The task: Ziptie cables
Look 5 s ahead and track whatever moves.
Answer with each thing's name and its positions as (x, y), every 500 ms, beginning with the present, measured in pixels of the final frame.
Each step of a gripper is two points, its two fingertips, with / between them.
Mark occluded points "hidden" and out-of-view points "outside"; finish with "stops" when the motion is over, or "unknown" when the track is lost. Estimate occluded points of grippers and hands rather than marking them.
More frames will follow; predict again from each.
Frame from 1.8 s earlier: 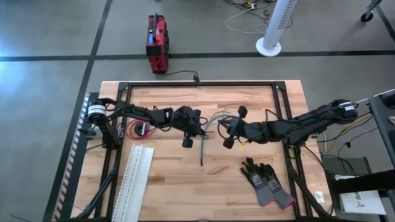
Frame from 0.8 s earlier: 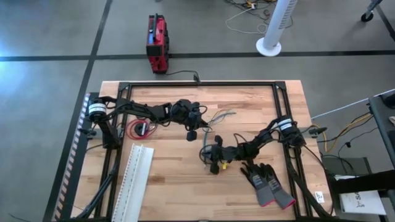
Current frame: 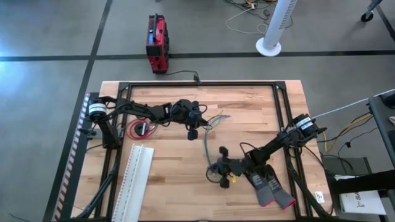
grey cable bundle: (206, 139) (206, 140) (206, 141) (205, 141) (204, 146) (204, 150) stops
right gripper: (209, 167)/(209, 170) (207, 161)/(207, 164) (206, 153)/(206, 156) (206, 144)/(205, 147) (206, 154)/(206, 157) (207, 162)/(207, 165) (206, 149)/(206, 153) (205, 135)/(205, 140) (204, 122)/(204, 128) (203, 122)/(203, 126) (204, 121)/(204, 123)

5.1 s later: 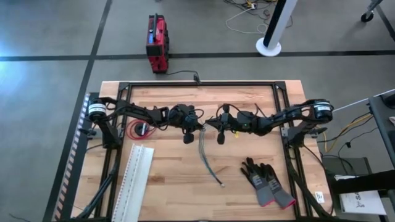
right gripper: (205, 121)/(205, 123) (214, 113)/(214, 115) (215, 116)/(214, 119) (202, 124)/(201, 132) (195, 125)/(195, 130) stops

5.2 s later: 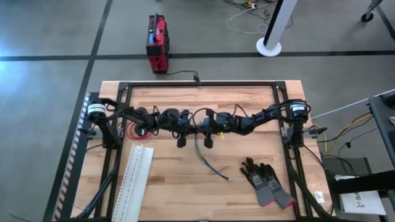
black zip tie: (202, 129) (205, 131) (207, 130) (209, 130) (212, 136) (218, 138) (217, 137) (219, 139) (222, 138) (222, 136) (222, 132)
left gripper: (197, 130)/(196, 132) (202, 133)/(201, 135) (202, 133)/(201, 135) (200, 128)/(199, 130) (198, 123)/(198, 129) (195, 119)/(198, 128) (206, 123)/(208, 132) (215, 128)/(215, 135) stops
right gripper: (194, 126)/(194, 130) (196, 127)/(197, 130) (201, 126)/(201, 129) (212, 128)/(212, 134) (219, 147)/(219, 154) (228, 149)/(227, 158) (225, 141)/(223, 153) (218, 139)/(217, 147) (224, 139)/(223, 148) (233, 140)/(233, 148) (236, 123)/(233, 134)

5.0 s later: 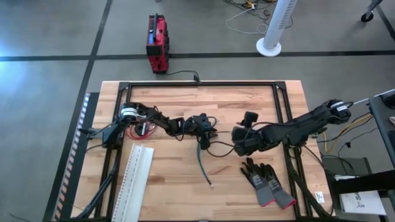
black zip tie: (222, 132) (220, 137) (219, 140) (220, 138) stops
right gripper: (236, 123)/(233, 134) (231, 138)/(230, 146) (228, 146)/(228, 153) (230, 141)/(229, 150) (231, 132)/(228, 144) (232, 134)/(229, 147) (233, 138)/(230, 153) (225, 135)/(221, 149) (222, 130)/(217, 137) (218, 138)/(217, 141) (217, 138)/(217, 141)

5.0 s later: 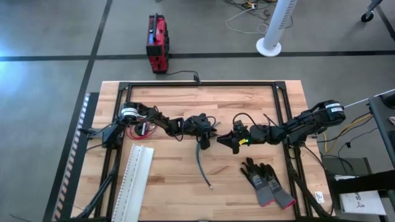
black zip tie: (221, 136) (220, 138) (219, 139) (217, 141) (217, 142) (217, 142) (213, 143) (210, 147) (215, 151) stops
left gripper: (217, 130)/(218, 135) (217, 130)/(217, 136) (216, 132)/(216, 138) (220, 137)/(220, 147) (228, 141)/(227, 150) (231, 142)/(229, 148) (227, 146)/(226, 148) (220, 150)/(219, 153) (219, 148)/(219, 155) (222, 143)/(223, 153) (225, 141)/(226, 149)
right gripper: (217, 138)/(217, 141) (217, 135)/(216, 145) (218, 135)/(217, 146) (218, 133)/(217, 146) (219, 130)/(218, 143) (219, 128)/(218, 141) (221, 127)/(219, 140) (227, 127)/(222, 139) (231, 127)/(225, 139) stops

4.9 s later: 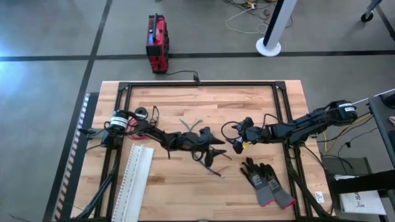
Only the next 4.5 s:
left gripper: (225, 142)/(226, 151) (225, 133)/(226, 140) (225, 133)/(226, 139) (224, 132)/(226, 138) (224, 130)/(225, 135) stops

